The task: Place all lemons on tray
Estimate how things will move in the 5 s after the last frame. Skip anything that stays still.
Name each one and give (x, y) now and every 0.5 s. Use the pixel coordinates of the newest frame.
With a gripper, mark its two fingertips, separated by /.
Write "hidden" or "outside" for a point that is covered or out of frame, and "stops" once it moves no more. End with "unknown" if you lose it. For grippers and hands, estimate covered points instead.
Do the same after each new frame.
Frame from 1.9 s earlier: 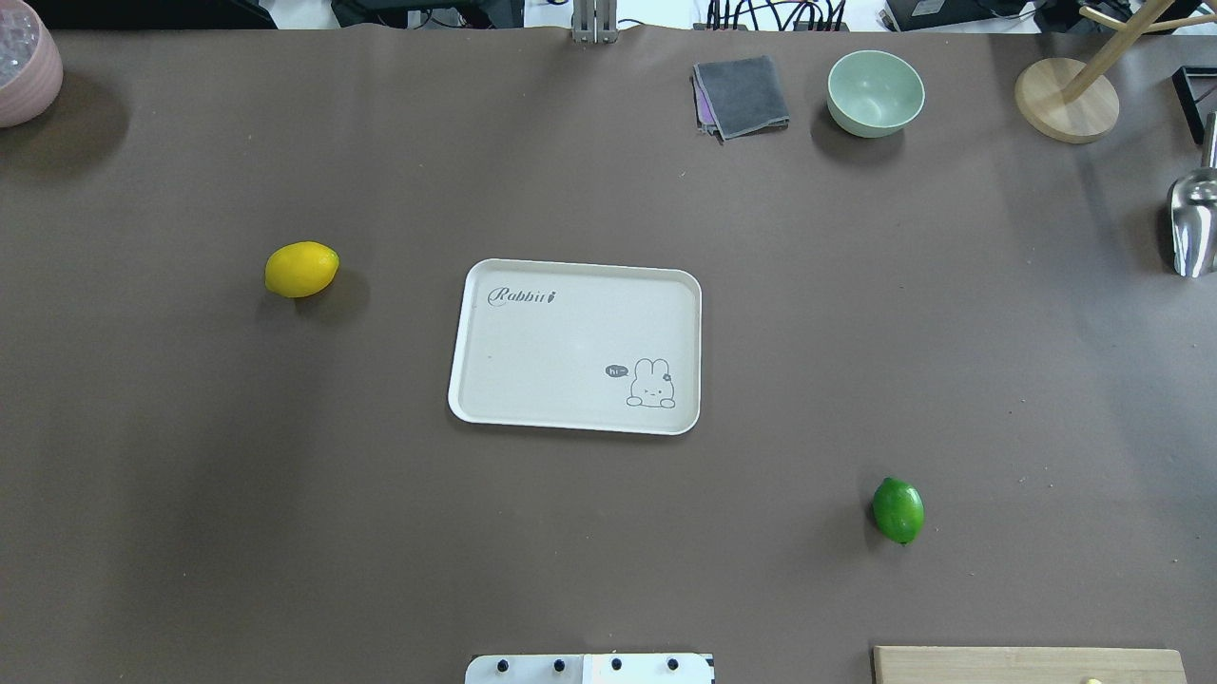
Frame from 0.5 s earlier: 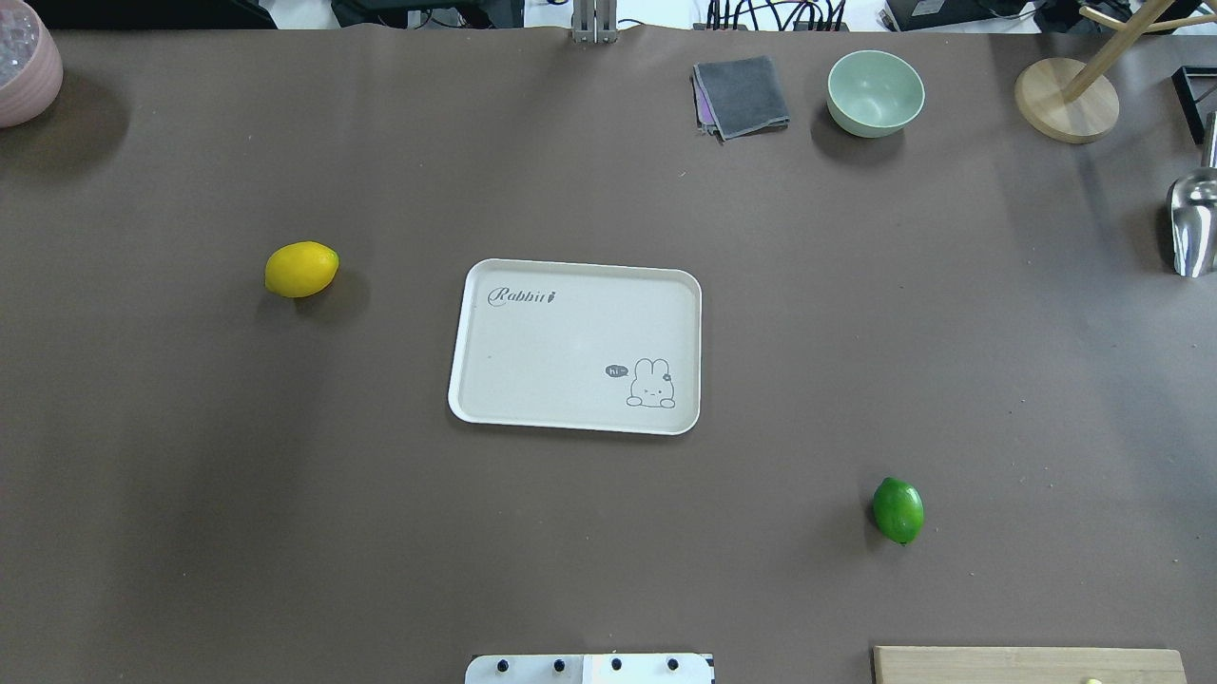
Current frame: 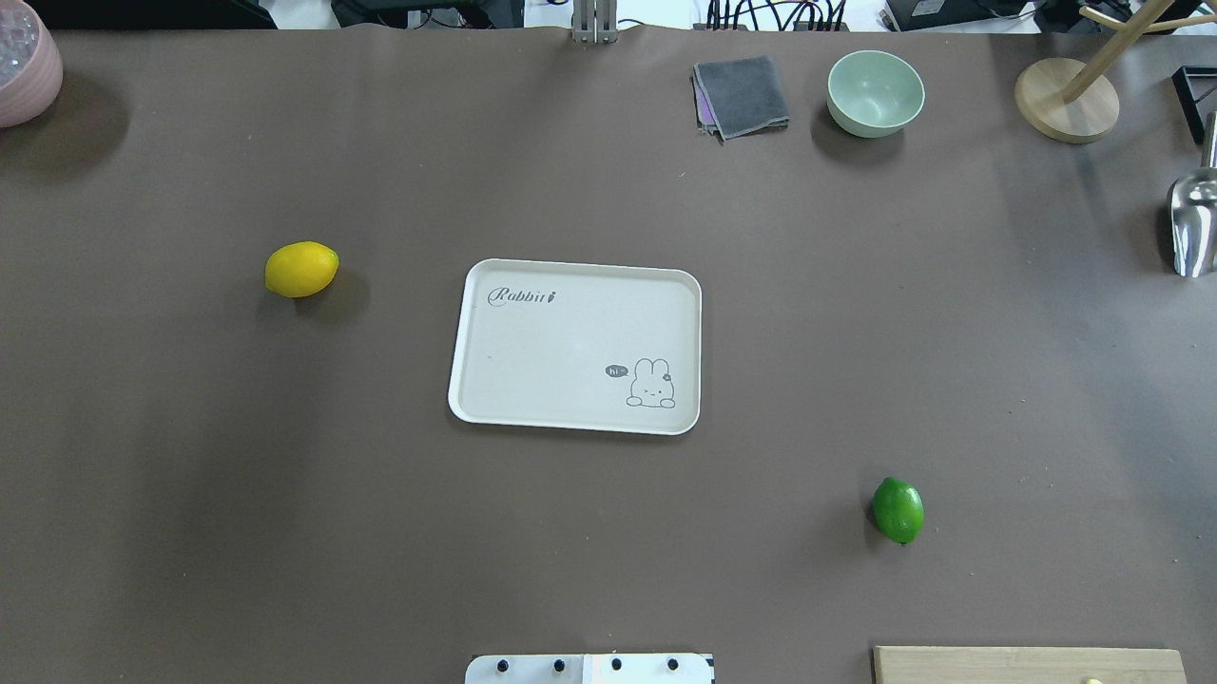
robot's left gripper: outside outside outside outside (100, 155)/(153, 190) (239, 154)/(288, 188) (278, 134)/(327, 167) (303, 128)/(351, 162) (306, 133)/(353, 167) (306, 141)/(350, 179) (302, 145)/(342, 187)
robot's right gripper: outside outside outside outside (1209, 225)/outside (1071, 270)/(1141, 292) (954, 366)/(1023, 383) (883, 455)/(954, 466) (868, 498)/(940, 505) (865, 519)/(935, 523) (878, 518)/(919, 520)

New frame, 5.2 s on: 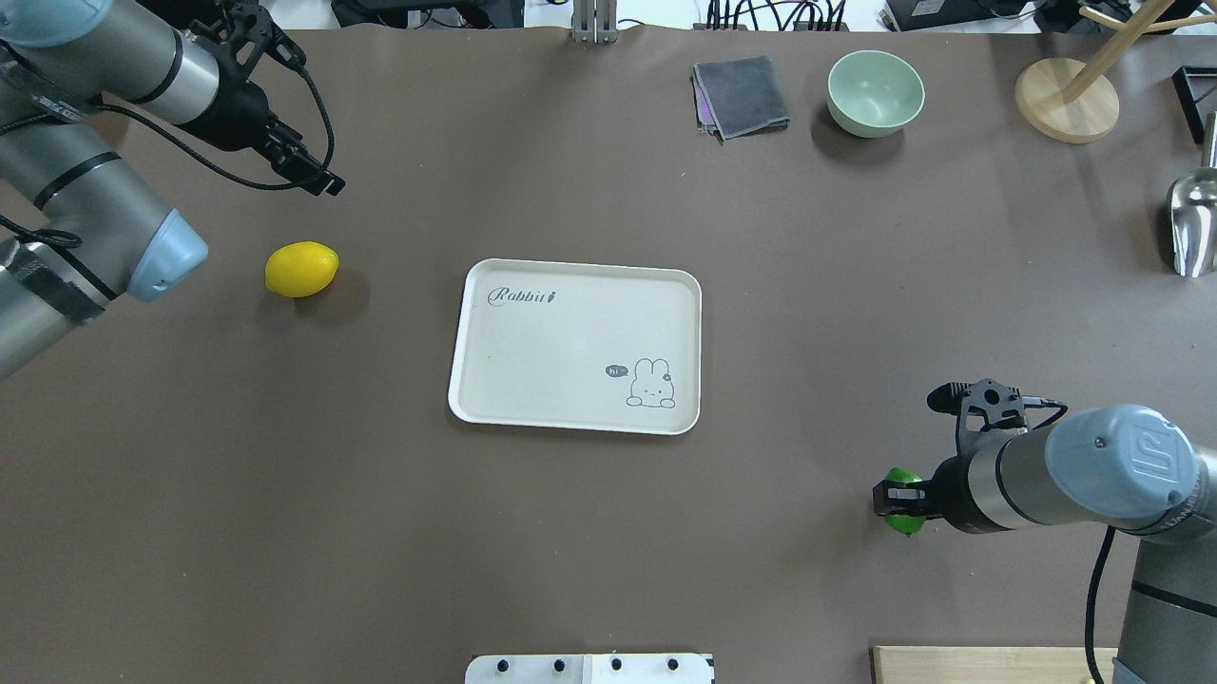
yellow lemon: (302, 270) (302, 270) (302, 270) (302, 270) (318, 270) (390, 289) (466, 310) (526, 328) stops
green lime-like lemon: (903, 502) (895, 472) (822, 390) (804, 370) (773, 356) (734, 343) (695, 330) (662, 321) (655, 328) stops
robot's left gripper: (300, 146)/(338, 191) (294, 178)/(324, 226) (289, 228)/(318, 276) (288, 256)/(315, 304) (305, 266)/(326, 298) (391, 261)/(421, 287) (492, 310)/(528, 331) (508, 331)/(545, 352) (496, 318)/(547, 348) (450, 248)/(502, 282) (348, 155)/(404, 188)
robot's right gripper: (877, 508)/(918, 511) (850, 450)/(892, 457) (795, 397)/(841, 406) (776, 377)/(821, 386) (743, 361)/(788, 370) (701, 353)/(745, 361) (651, 328)/(691, 336) (637, 333)/(676, 340) (612, 323)/(676, 334) (703, 226)/(779, 247) (884, 199)/(965, 214)

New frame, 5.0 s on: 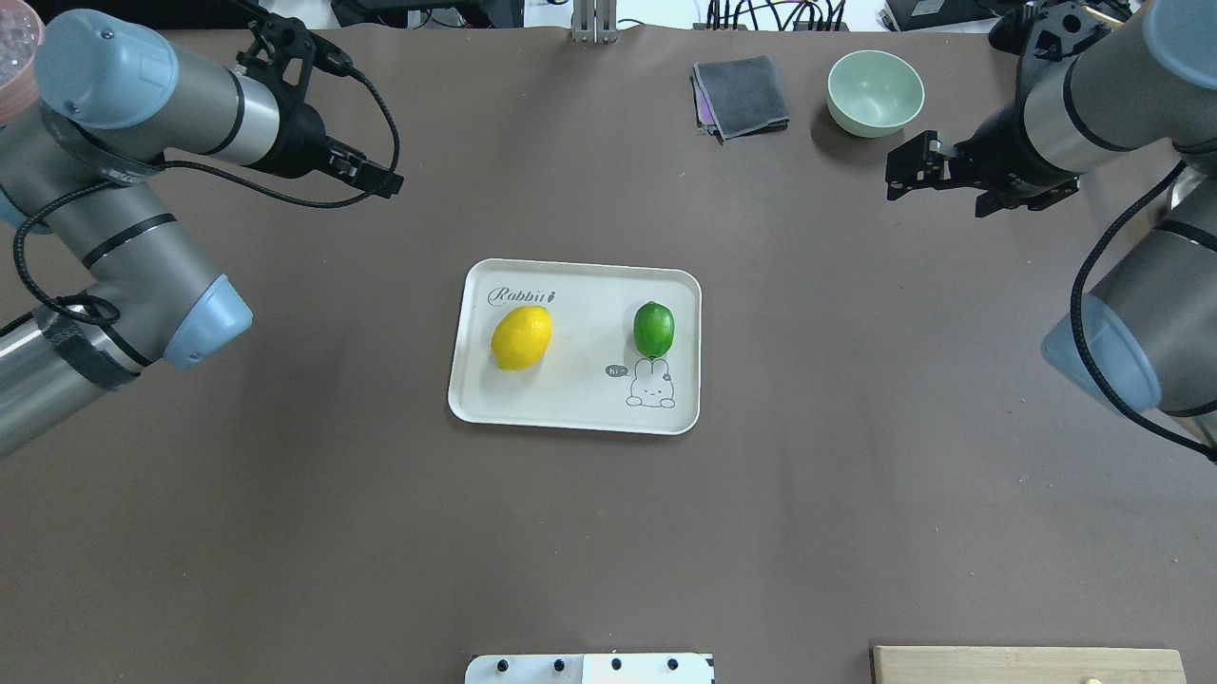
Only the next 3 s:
robot's left gripper: (341, 153)/(398, 185) (188, 127)/(254, 155) outside outside outside outside outside
robot's right gripper: (889, 199)/(970, 214) (971, 203)/(1054, 200) (1118, 240)/(1193, 223) outside outside outside outside

